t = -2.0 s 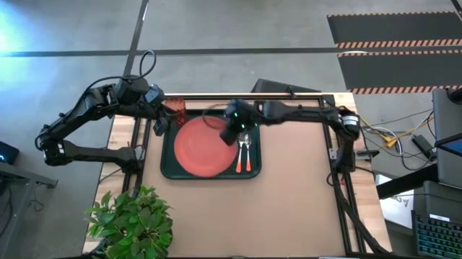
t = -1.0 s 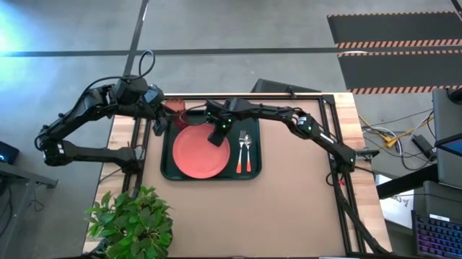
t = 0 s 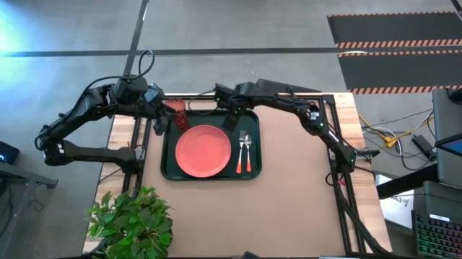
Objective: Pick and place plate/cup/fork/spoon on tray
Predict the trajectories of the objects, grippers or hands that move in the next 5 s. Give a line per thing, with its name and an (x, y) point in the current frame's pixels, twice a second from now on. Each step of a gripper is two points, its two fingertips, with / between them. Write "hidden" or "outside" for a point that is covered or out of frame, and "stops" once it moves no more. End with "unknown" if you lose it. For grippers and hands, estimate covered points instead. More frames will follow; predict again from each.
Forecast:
robot's right gripper: (234, 116)/(236, 112) (253, 109)/(253, 108) (248, 139)/(248, 139) (243, 151)/(243, 151) (244, 153)/(244, 153) (242, 154)/(242, 154) (242, 151)/(242, 151) (242, 151)/(242, 151) (243, 151)/(243, 151) (247, 133)/(247, 133) (249, 121)/(249, 121)

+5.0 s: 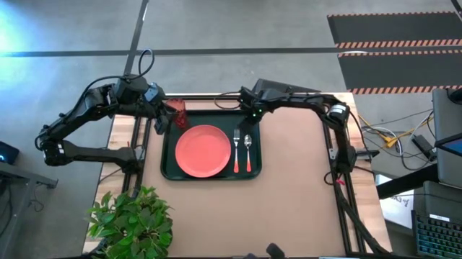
dark green tray: (211, 145) (212, 145) (227, 145) (233, 146) (235, 146) (235, 146) (235, 146) (235, 146) (234, 146) (234, 149) (233, 151)
coral plate: (203, 151) (204, 151) (219, 149) (225, 149) (227, 149) (227, 149) (227, 149) (227, 149) (227, 150) (226, 153) (225, 157)
red translucent cup: (177, 113) (178, 113) (198, 109) (206, 108) (208, 108) (208, 108) (208, 108) (208, 108) (207, 109) (204, 113) (200, 118)
fork with orange handle: (236, 150) (237, 151) (252, 153) (258, 154) (260, 154) (260, 154) (260, 154) (260, 154) (260, 154) (259, 156) (258, 158)
spoon with orange handle: (248, 153) (249, 153) (263, 156) (269, 157) stops
robot's left gripper: (174, 110)/(176, 113) (174, 110)/(176, 113) (174, 110)/(176, 113) (179, 111)/(181, 114) (186, 129)/(186, 129) (194, 143)/(194, 143) (195, 151)/(195, 151) (194, 151)/(194, 151) (193, 163)/(193, 163) (194, 172)/(194, 172) (193, 181)/(193, 181)
robot's right gripper: (249, 121)/(249, 121) (255, 128)/(255, 128) (270, 129)/(270, 129) (277, 122)/(277, 122) (278, 104)/(278, 104) (273, 111)/(273, 111) (267, 114)/(267, 114) stops

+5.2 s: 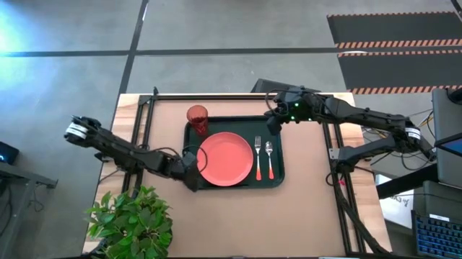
dark green tray: (233, 153) (233, 153) (233, 153) (238, 153) (240, 155) (248, 153) (250, 153) (250, 153) (250, 153) (247, 156) (245, 160)
coral plate: (225, 159) (225, 159) (225, 159) (229, 159) (232, 160) (238, 159) (240, 159) (240, 159) (240, 159) (237, 162) (234, 166)
red translucent cup: (199, 120) (199, 120) (199, 120) (204, 119) (209, 119) (213, 119) (214, 120) (214, 120) (214, 120) (211, 123) (208, 127)
fork with orange handle: (258, 158) (258, 158) (258, 158) (262, 160) (266, 163) (271, 160) (274, 158) (274, 158) (274, 158) (270, 161) (268, 165)
spoon with orange handle: (270, 160) (270, 160) (270, 160) (274, 162) (277, 165) (282, 161) (285, 160) (285, 160) (285, 160) (282, 163) (279, 166)
robot's left gripper: (199, 176)/(199, 176) (185, 166)/(185, 166) (176, 163)/(176, 163) (176, 163)/(176, 163) (182, 164)/(182, 164) (196, 169)/(196, 169) (201, 169)/(201, 169) (209, 171)/(209, 171) (210, 179)/(210, 179) (204, 183)/(204, 183) (203, 189)/(203, 189)
robot's right gripper: (265, 113)/(265, 113) (266, 129)/(266, 129) (272, 133)/(272, 133) (279, 139)/(279, 139) (281, 136)/(281, 136) (279, 115)/(279, 115) (278, 117)/(278, 116) stops

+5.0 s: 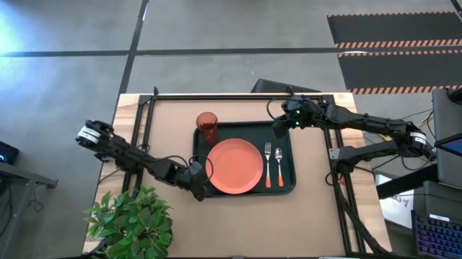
robot's left gripper: (203, 189)/(203, 189) (203, 187)/(203, 187) (192, 173)/(192, 173) (188, 168)/(188, 168) (188, 167)/(188, 167) (189, 167)/(189, 167) (198, 178)/(199, 178) (199, 185)/(199, 185) (200, 188)/(200, 188) (200, 185)/(200, 185) (190, 161)/(190, 161)
robot's right gripper: (276, 118)/(276, 118) (279, 113)/(279, 113) (266, 116)/(266, 116) (256, 113)/(256, 113) (259, 120)/(259, 120) (262, 121)/(262, 121) (262, 120)/(262, 120) (262, 120)/(262, 120) (261, 121)/(261, 121) (259, 116)/(259, 116) (265, 90)/(265, 90)

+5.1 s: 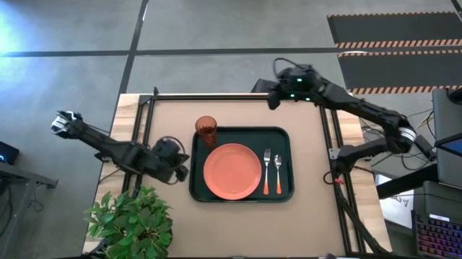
robot's left gripper: (189, 157)/(189, 157) (176, 139)/(176, 139) (153, 122)/(153, 122) (150, 123)/(150, 123) (148, 128)/(148, 128) (143, 131)/(143, 131) stops
robot's right gripper: (268, 86)/(268, 86) (284, 86)/(284, 86) (281, 93)/(281, 93) (276, 95)/(276, 95) (276, 110)/(276, 110) (302, 125)/(302, 125) (274, 119)/(274, 119) (254, 106)/(254, 106) (245, 113)/(245, 113) (244, 115)/(244, 115) (246, 118)/(246, 118)

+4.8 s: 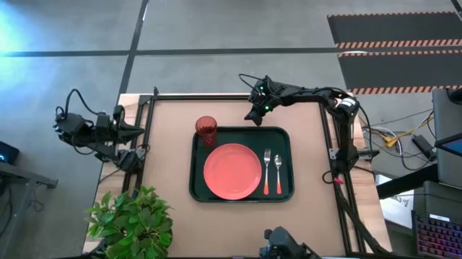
robot's left gripper: (145, 132)/(145, 132) (145, 132)/(145, 132) (145, 132)/(145, 132) (149, 135)/(149, 135) (164, 134)/(164, 134) (187, 125)/(187, 125) (190, 96)/(190, 96) (207, 99)/(207, 99) (213, 104)/(213, 104) (186, 110)/(186, 110) (183, 146)/(183, 146)
robot's right gripper: (246, 117)/(246, 117) (246, 122)/(246, 122) (242, 128)/(242, 128) (239, 120)/(239, 120) (242, 111)/(242, 111) (258, 140)/(258, 140) (258, 158)/(258, 158) (262, 167)/(262, 167) (264, 174)/(264, 174) (264, 174)/(264, 174) (260, 170)/(260, 170)

